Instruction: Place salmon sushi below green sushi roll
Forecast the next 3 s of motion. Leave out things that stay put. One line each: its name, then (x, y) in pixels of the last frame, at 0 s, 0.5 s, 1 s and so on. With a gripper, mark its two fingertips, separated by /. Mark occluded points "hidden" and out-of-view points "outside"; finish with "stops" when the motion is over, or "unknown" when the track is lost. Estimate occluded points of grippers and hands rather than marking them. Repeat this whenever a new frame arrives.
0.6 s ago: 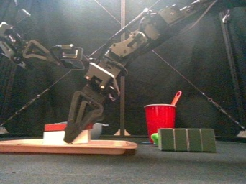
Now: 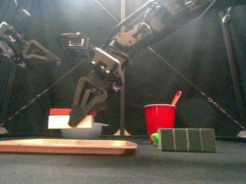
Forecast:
salmon sushi block: (71, 118) (111, 109) (172, 108) (199, 118) (205, 127) (210, 137) (213, 145)
right gripper: (72, 126)/(76, 125) (113, 116)/(115, 116) (178, 113)/(169, 113) (208, 123)/(191, 121) (213, 132)/(195, 130) (217, 135)/(198, 133) (218, 134)/(199, 133)

